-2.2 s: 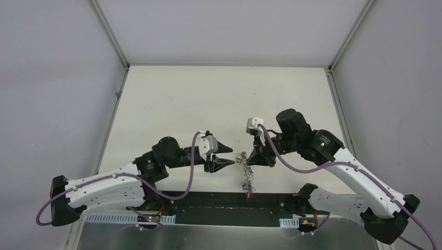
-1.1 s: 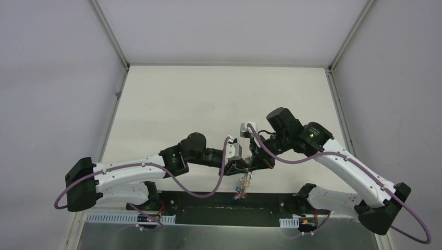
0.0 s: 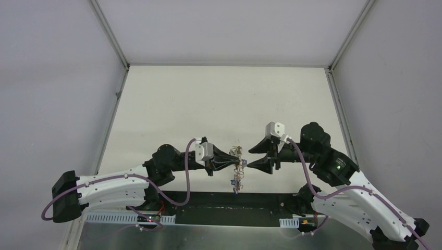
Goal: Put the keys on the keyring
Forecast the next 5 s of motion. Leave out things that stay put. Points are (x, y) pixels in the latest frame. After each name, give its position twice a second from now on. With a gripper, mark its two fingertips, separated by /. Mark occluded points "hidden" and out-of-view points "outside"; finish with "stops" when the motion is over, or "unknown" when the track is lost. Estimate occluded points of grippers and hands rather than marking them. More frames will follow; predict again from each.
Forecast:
large metal keyring with tagged keys: (238, 168) (241, 168) (240, 167) (240, 168) (239, 169) (240, 170) (239, 169) (240, 170) (239, 169) (242, 172) (248, 174)
robot's left gripper: (239, 159)/(239, 159) (241, 158)/(241, 158) (241, 158)/(241, 158) (241, 158)/(241, 158) (241, 160)/(241, 160) (241, 161)/(241, 161) (241, 160)/(241, 161) (240, 160)/(240, 160) (240, 160)/(240, 160) (233, 153)/(234, 161) (239, 156)/(240, 164)
robot's right gripper: (247, 164)/(248, 152) (242, 163)/(243, 148) (244, 160)/(245, 155) (246, 159)/(246, 159) (245, 162)/(245, 162) (243, 165)/(244, 160) (246, 164)/(247, 155) (241, 160)/(241, 156) (241, 161)/(241, 161) (244, 165)/(244, 165) (251, 166)/(251, 166)

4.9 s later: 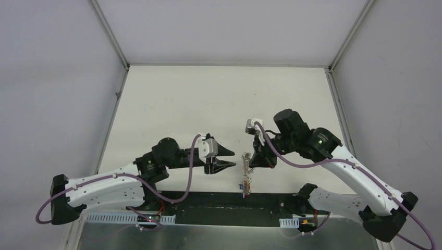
robot's left gripper: (235, 154)/(236, 162) (248, 162)/(248, 168) (252, 168)/(252, 168) (247, 166)/(247, 166) (243, 161)/(243, 162) stops
robot's right gripper: (250, 165)/(250, 165) (253, 168)/(253, 168) (253, 169)/(253, 169) (250, 171)/(253, 161) (245, 163)/(247, 156) (245, 162)/(246, 159) (247, 163)/(247, 163) (246, 163)/(246, 163) (245, 165)/(247, 160) (253, 167)/(254, 160) (246, 168)/(246, 162)

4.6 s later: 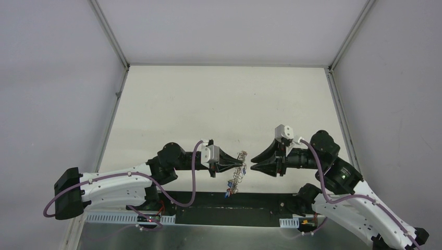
large metal keyring with tagged keys: (238, 171) (239, 172) (240, 173) (243, 175) (248, 176) (250, 177) (251, 177) (250, 177) (249, 177) (247, 175) (242, 172)
robot's left gripper: (243, 163)/(243, 163) (243, 163)/(243, 163) (243, 163)/(243, 163) (241, 157)/(241, 163) (245, 162)/(246, 169) (251, 167)/(251, 173) (251, 168)/(251, 174) (251, 166)/(251, 172) (253, 169)/(253, 173) (251, 170)/(251, 170) (245, 161)/(245, 161)
robot's right gripper: (250, 166)/(250, 161) (245, 168)/(245, 162) (243, 165)/(243, 165) (250, 168)/(250, 168) (253, 170)/(253, 170) (254, 171)/(254, 171) (254, 172)/(254, 172) (254, 171)/(254, 171) (254, 171)/(254, 171) (253, 174)/(253, 163) (248, 167)/(251, 155)

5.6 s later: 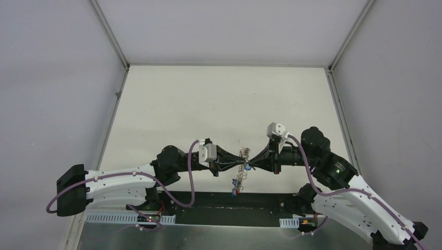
large metal keyring with tagged keys: (242, 169) (243, 169) (244, 170) (242, 171) (245, 173) (248, 175) (251, 174) (250, 172) (246, 170) stops
robot's left gripper: (245, 160)/(245, 160) (245, 159)/(245, 159) (245, 159)/(245, 160) (245, 159)/(246, 159) (244, 158)/(244, 163) (247, 155)/(248, 167) (255, 162)/(255, 166) (256, 163)/(256, 163) (251, 165)/(251, 165) (246, 157)/(246, 158) (247, 157)/(247, 157)
robot's right gripper: (249, 162)/(249, 162) (247, 168)/(248, 162) (254, 167)/(255, 157) (246, 161)/(246, 158) (248, 163)/(248, 163) (254, 163)/(254, 163) (256, 164)/(256, 164) (257, 163)/(257, 163) (258, 163)/(260, 153) (254, 168)/(257, 154) (250, 163)/(252, 153)

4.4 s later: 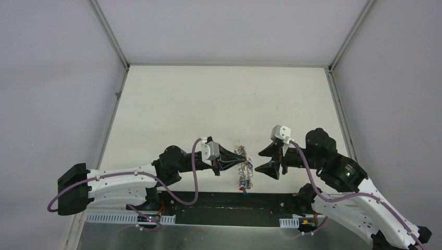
large metal keyring with tagged keys: (243, 168) (244, 168) (244, 167) (243, 167) (241, 169) (244, 171) (242, 171) (243, 172) (249, 175) (249, 173) (242, 170)
robot's left gripper: (246, 158)/(246, 158) (247, 157)/(247, 157) (247, 157)/(247, 157) (247, 157)/(247, 157) (247, 157)/(247, 158) (245, 158)/(245, 159) (245, 159)/(245, 159) (241, 152)/(243, 163) (249, 162)/(250, 168) (250, 166)/(250, 166) (242, 160)/(242, 160)
robot's right gripper: (255, 168)/(258, 154) (250, 164)/(252, 152) (249, 163)/(250, 159) (247, 162)/(247, 161) (244, 167)/(245, 163) (250, 168)/(252, 156) (245, 163)/(245, 162) (248, 165)/(248, 165) (250, 167)/(250, 167) (252, 168)/(252, 162) (251, 168)/(253, 158)

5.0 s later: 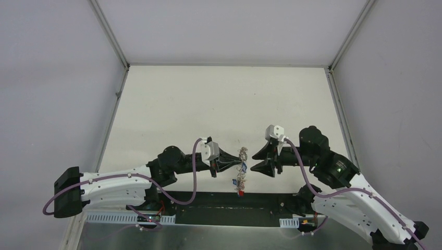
robot's right gripper: (250, 168)/(252, 158) (244, 166)/(245, 156) (244, 164)/(244, 159) (244, 165)/(244, 165) (241, 165)/(241, 165) (240, 167)/(240, 166) (246, 175)/(246, 162) (246, 166)/(246, 158) (243, 162)/(243, 159) (242, 165)/(242, 159) (243, 163)/(243, 163)

